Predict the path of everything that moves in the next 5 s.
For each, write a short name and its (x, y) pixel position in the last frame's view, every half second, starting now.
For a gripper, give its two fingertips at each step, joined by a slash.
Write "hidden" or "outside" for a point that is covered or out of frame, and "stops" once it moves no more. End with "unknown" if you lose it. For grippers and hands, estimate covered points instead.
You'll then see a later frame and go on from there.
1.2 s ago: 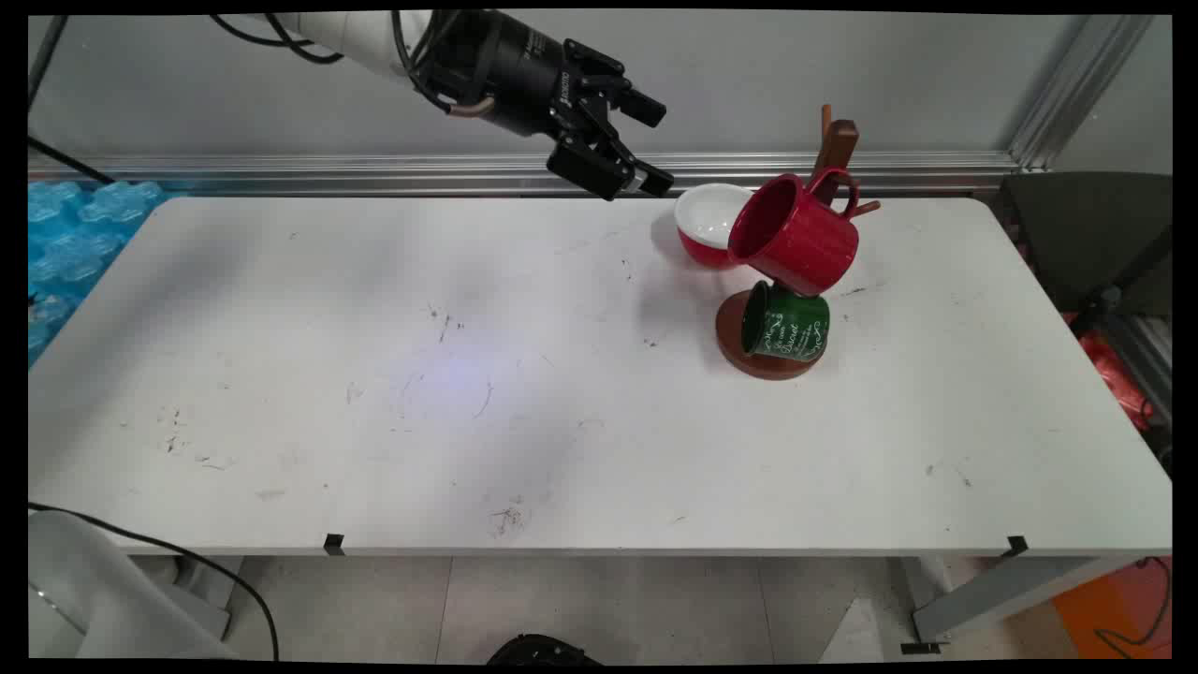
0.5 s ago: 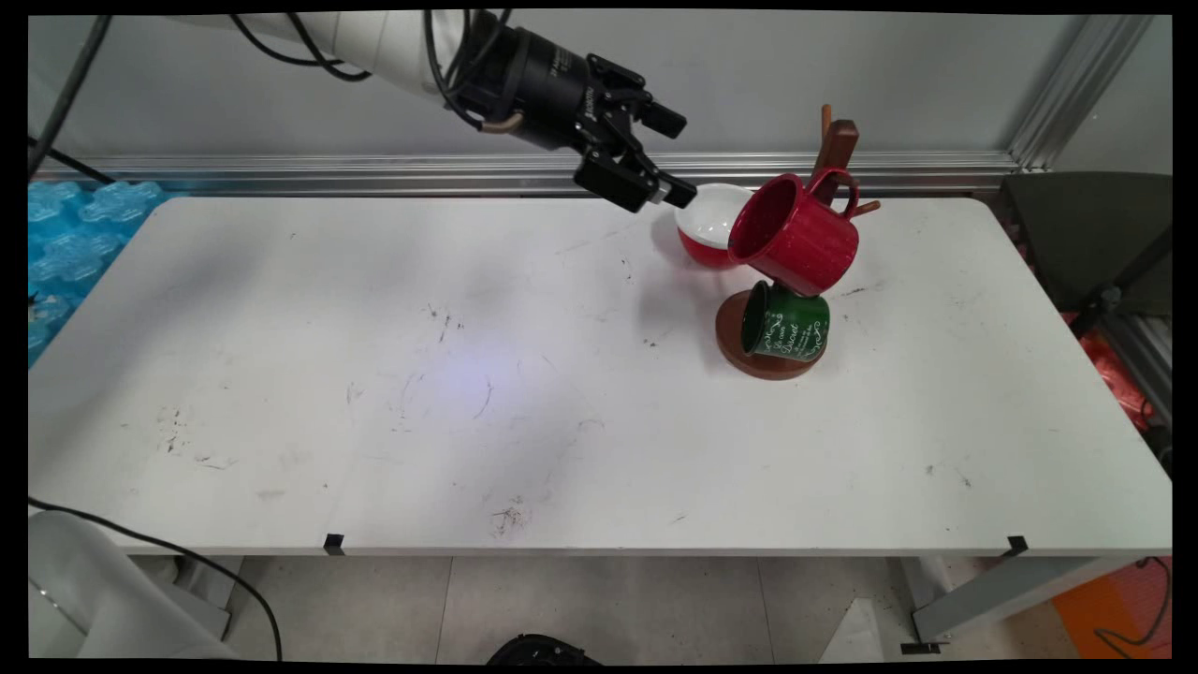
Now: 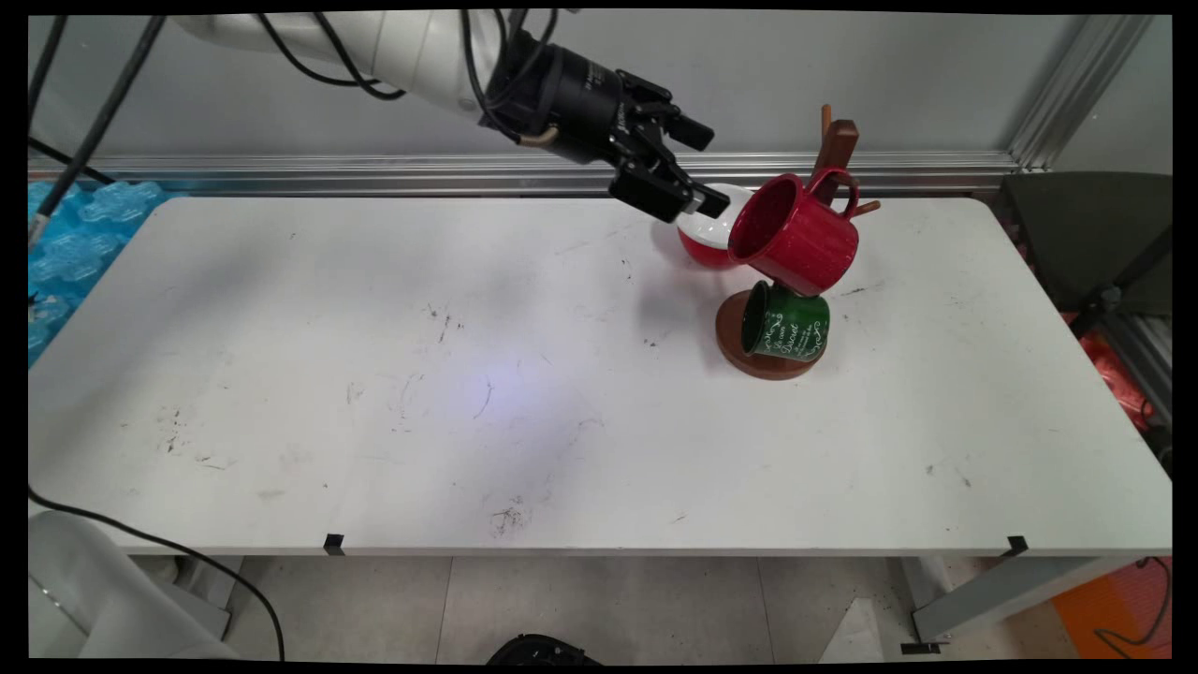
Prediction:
red mug: (796, 232) (796, 232) (796, 232) (796, 232) (796, 232) (796, 228) (798, 224) (805, 224) (813, 231) (816, 238) (763, 258)
black robot gripper: (724, 204)/(709, 139) (744, 220)/(722, 161) (773, 233)/(747, 183) (789, 242)/(764, 200) (799, 253)/(776, 222) (803, 249)/(789, 232) (809, 241)/(799, 230) (816, 239)/(807, 230) (824, 248)/(813, 238) (822, 257)/(811, 246) (763, 277)/(756, 265)

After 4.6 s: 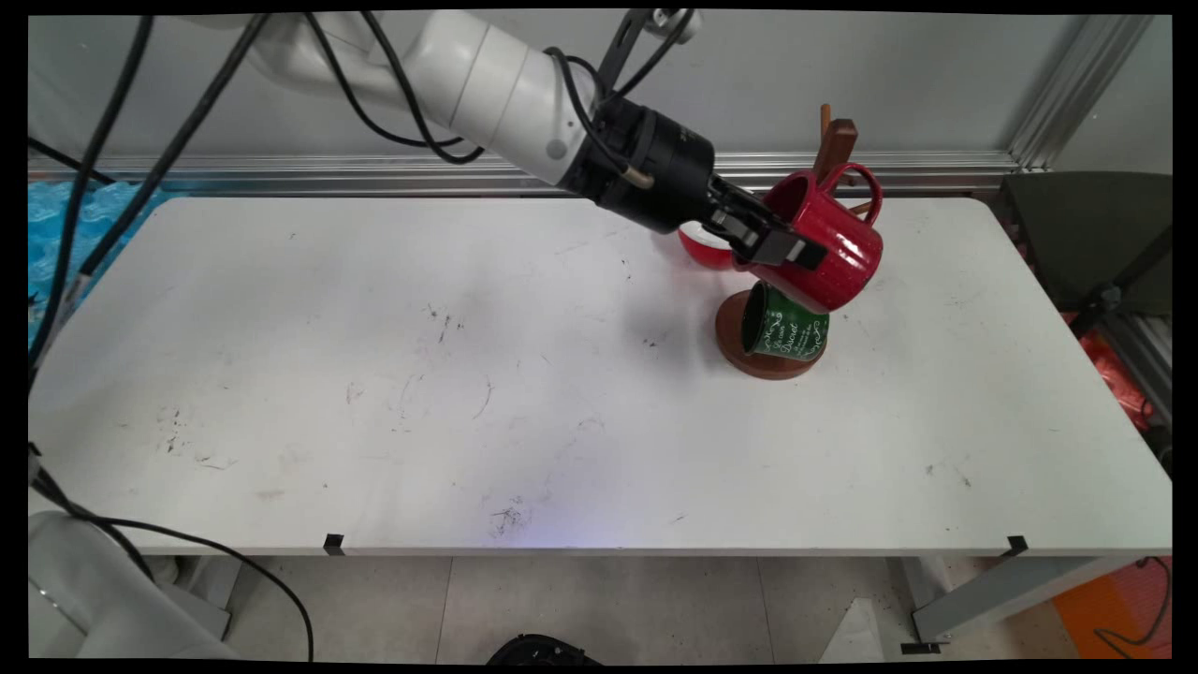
red mug: (816, 240) (750, 262) (689, 265) (630, 259) (571, 253) (541, 230) (520, 228) (502, 235) (498, 246) (501, 259) (503, 272)
black robot gripper: (822, 258)/(811, 247) (749, 282)/(742, 270) (683, 287)/(678, 274) (620, 282)/(617, 269) (558, 277)/(556, 264) (527, 256)/(527, 243) (505, 255)/(505, 241) (487, 263)/(487, 248) (484, 274)/(484, 259) (489, 286)/(489, 271) (494, 298)/(494, 283)

